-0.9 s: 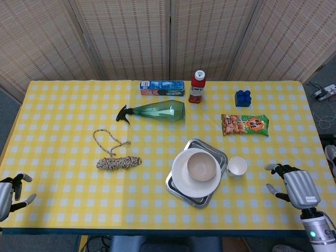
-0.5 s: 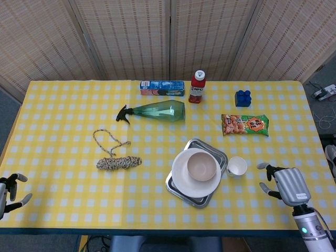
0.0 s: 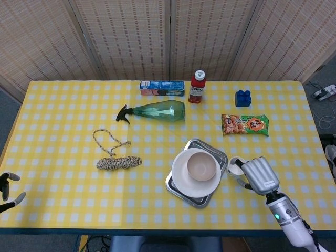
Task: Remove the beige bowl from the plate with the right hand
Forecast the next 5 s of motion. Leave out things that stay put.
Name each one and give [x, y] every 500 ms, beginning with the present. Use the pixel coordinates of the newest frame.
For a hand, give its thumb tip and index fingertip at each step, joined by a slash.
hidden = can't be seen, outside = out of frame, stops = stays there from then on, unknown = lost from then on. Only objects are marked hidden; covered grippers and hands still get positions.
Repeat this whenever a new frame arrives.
beige bowl: [202, 166] [202, 166] [202, 166] [204, 166] [207, 165] [215, 170] [231, 189] [242, 201] stops
left hand: [25, 193]/[19, 178] [17, 192]/[10, 177] [13, 191]/[5, 177] [10, 190]/[2, 176] [10, 191]/[1, 176] [12, 191]/[4, 177] [16, 192]/[9, 178] [19, 193]/[12, 178] [19, 193]/[12, 178] [20, 193]/[14, 179] [22, 194]/[16, 180]
right hand: [237, 180]/[232, 162] [219, 183]/[209, 167] [214, 182]/[205, 167] [210, 180]/[202, 169] [209, 178]/[204, 171] [217, 184]/[211, 175] [233, 204]/[229, 194] [243, 216]/[239, 205] [246, 219]/[238, 205] [251, 213]/[242, 195] [256, 206]/[246, 185]

